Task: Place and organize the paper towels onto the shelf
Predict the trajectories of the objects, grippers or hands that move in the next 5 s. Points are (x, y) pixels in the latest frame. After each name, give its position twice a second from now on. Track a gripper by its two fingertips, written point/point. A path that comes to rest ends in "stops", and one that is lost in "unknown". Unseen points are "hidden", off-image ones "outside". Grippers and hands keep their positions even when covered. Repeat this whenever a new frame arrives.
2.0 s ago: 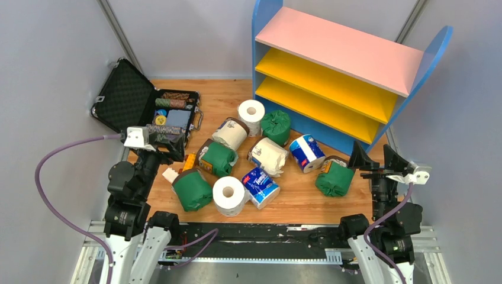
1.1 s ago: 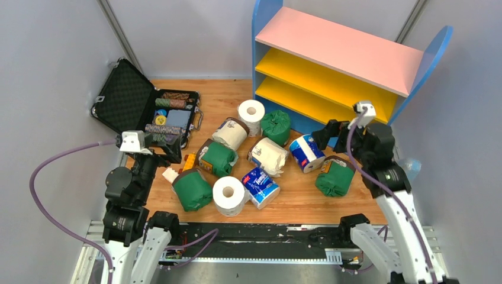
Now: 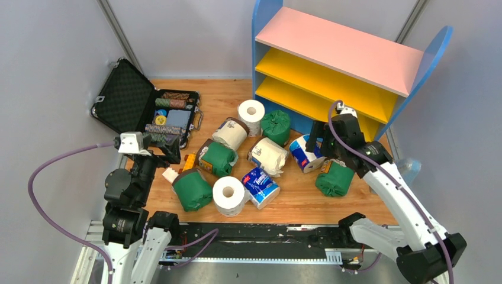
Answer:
blue-wrapped paper roll: (307, 153) (307, 153) (303, 153) (299, 154) (295, 155) (295, 155) (295, 154) (296, 151) (298, 147) stops
robot's right gripper: (307, 144)/(331, 149) (311, 153)/(335, 162) (300, 141)/(323, 144) (294, 149)/(317, 149) (284, 153)/(307, 152) (293, 160)/(316, 162) (294, 166)/(314, 169) (291, 162)/(310, 165) (295, 162)/(310, 164) (302, 159)/(310, 160) (302, 153)/(312, 154)

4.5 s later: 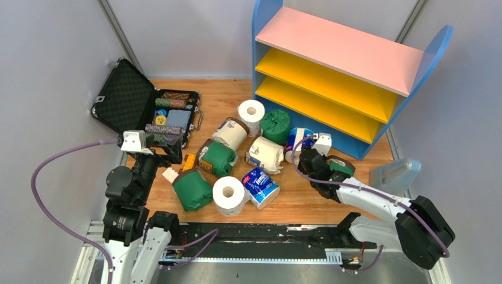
blue-wrapped paper roll: (299, 146) (300, 145) (300, 143) (300, 140) (300, 137) (298, 140) (296, 147) (295, 158) (295, 166) (303, 160) (310, 154)
robot's right gripper: (302, 159)/(310, 160) (302, 153)/(312, 154) (300, 158)/(316, 160) (298, 151)/(313, 153) (298, 146)/(311, 147) (300, 145)/(308, 146) (296, 154)/(304, 155) (292, 159)/(309, 161) (286, 159)/(311, 162) (287, 170)/(313, 170) (319, 161)/(344, 165)

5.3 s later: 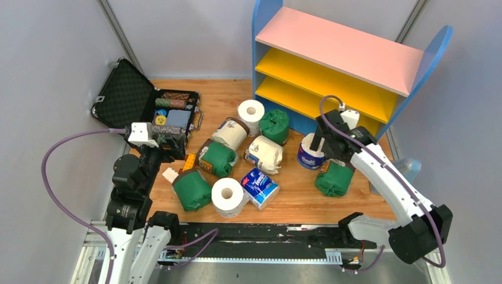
blue-wrapped paper roll: (312, 151) (312, 151) (312, 151) (312, 151) (312, 151) (312, 151) (313, 151) (320, 148) (327, 148) (333, 148) (324, 151)
robot's right gripper: (319, 148)/(344, 156) (319, 165)/(342, 177) (290, 185)/(310, 193) (293, 149)/(312, 156) (292, 142)/(310, 147) (296, 142)/(313, 146) (304, 141)/(311, 142) (313, 138)/(320, 138) (319, 138)/(326, 138) (326, 139)/(332, 139) (329, 137)/(336, 137)

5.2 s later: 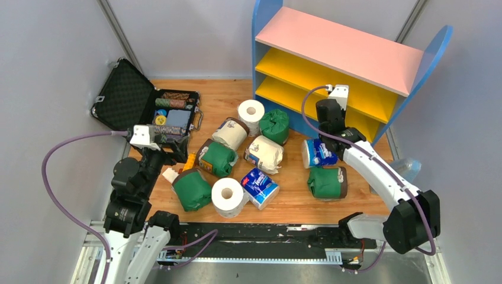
blue-wrapped paper roll: (319, 153) (305, 154) (299, 154) (296, 153) (293, 153) (292, 153) (291, 153) (294, 149) (299, 144) (303, 143) (307, 141)
robot's right gripper: (331, 119)/(336, 119) (313, 127)/(333, 129) (307, 142)/(328, 153) (296, 144)/(313, 153) (293, 151)/(307, 158) (293, 149)/(307, 158) (290, 149)/(301, 155) (293, 150)/(297, 152) (297, 139)/(304, 140) (300, 142)/(307, 141) (301, 140)/(307, 135)

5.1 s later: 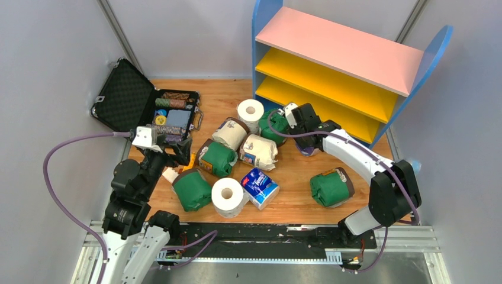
blue-wrapped paper roll: (308, 140) (311, 138) (313, 135) (315, 134) (316, 134) (316, 134) (318, 132) (318, 130) (319, 127) (320, 125) hidden
robot's right gripper: (302, 141)/(308, 136) (306, 140)/(311, 134) (310, 138)/(315, 132) (311, 134)/(318, 124) (301, 134)/(309, 123) (294, 146)/(297, 142) (312, 145)/(316, 140) (317, 142)/(322, 137) (315, 136)/(319, 131) (309, 133)/(315, 127) (285, 137)/(306, 121)

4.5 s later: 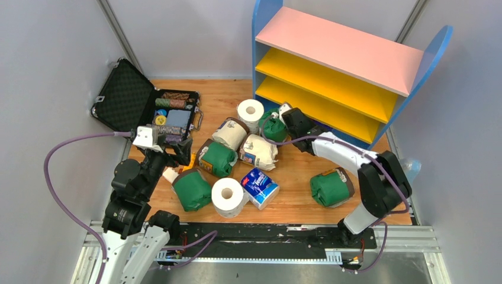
blue-wrapped paper roll: (260, 187) (260, 187) (260, 187) (260, 187) (260, 187) (260, 187) (261, 188) (262, 190) (264, 191) (268, 189) (272, 187)
robot's left gripper: (167, 134)/(192, 138) (166, 134)/(191, 138) (165, 136)/(190, 139) (174, 135)/(198, 139) (217, 145)/(232, 148) (244, 166)/(257, 168) (249, 174)/(262, 176) (255, 177)/(262, 178) (261, 177)/(267, 180) (272, 172)/(277, 180) (274, 169)/(282, 188)
robot's right gripper: (308, 132)/(314, 126) (284, 137)/(306, 121) (272, 149)/(292, 137) (260, 157)/(277, 146) (276, 154)/(297, 146) (285, 154)/(308, 148) (287, 154)/(309, 148) (289, 152)/(312, 147) (293, 150)/(317, 147) (308, 144)/(332, 145) (305, 146)/(329, 146)

